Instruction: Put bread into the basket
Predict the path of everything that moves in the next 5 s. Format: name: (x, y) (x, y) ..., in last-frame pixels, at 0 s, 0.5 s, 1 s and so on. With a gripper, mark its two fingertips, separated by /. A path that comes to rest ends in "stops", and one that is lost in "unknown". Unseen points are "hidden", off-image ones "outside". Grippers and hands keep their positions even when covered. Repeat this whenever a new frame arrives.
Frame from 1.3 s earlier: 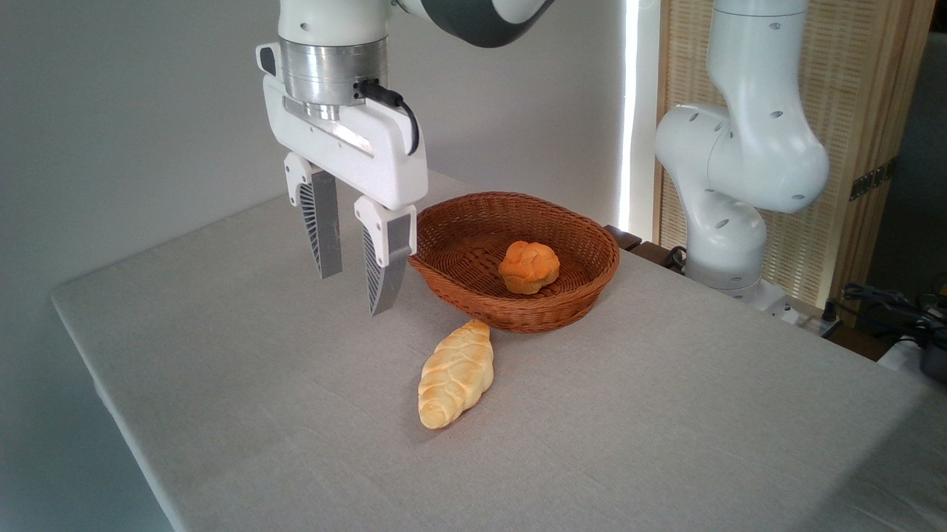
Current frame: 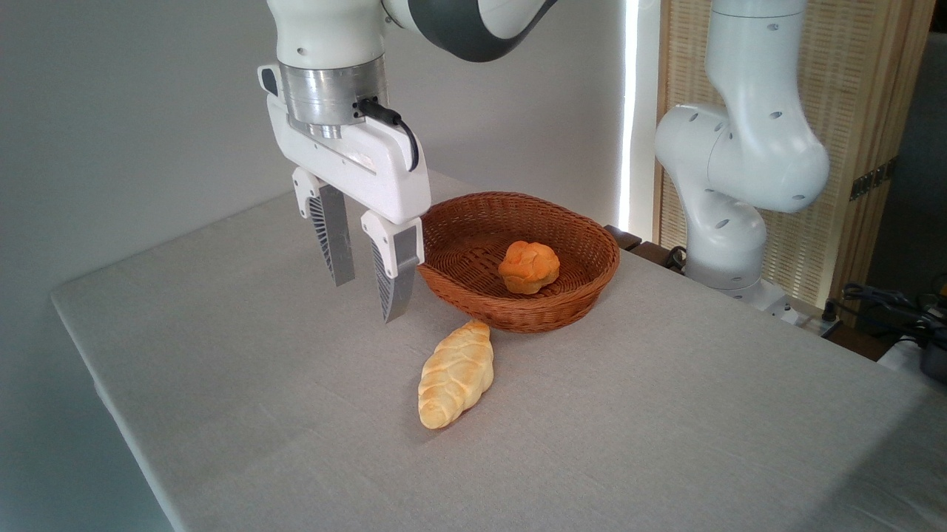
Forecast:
robot gripper: (345, 282)/(395, 319) (372, 305)/(423, 341) (399, 329)/(451, 363) (426, 352)/(479, 384) (428, 353)/(480, 386) (430, 354)/(481, 388) (426, 355)/(476, 388) (421, 354)/(470, 386) (418, 353)/(468, 386) (419, 351)/(471, 383) (424, 355)/(478, 387)

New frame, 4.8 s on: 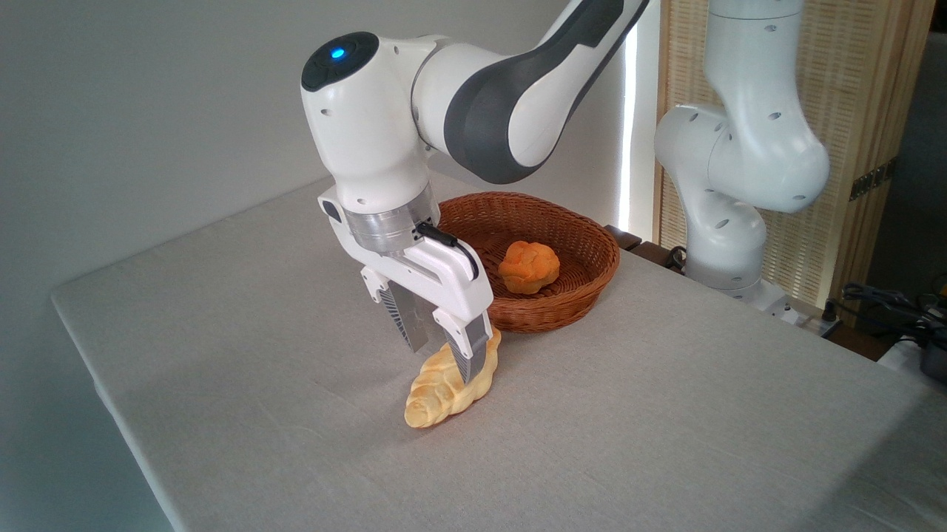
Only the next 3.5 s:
braided bread loaf: (453, 378) (453, 380) (451, 378) (442, 372) (411, 302) (419, 236) (461, 201) (480, 228)
robot gripper: (420, 349)/(475, 381) (431, 365)/(482, 395) (425, 368)/(476, 396) (425, 368)/(457, 384) (397, 296)/(423, 311) (408, 232)/(428, 244) (455, 204)/(471, 210) (463, 199)/(482, 208)

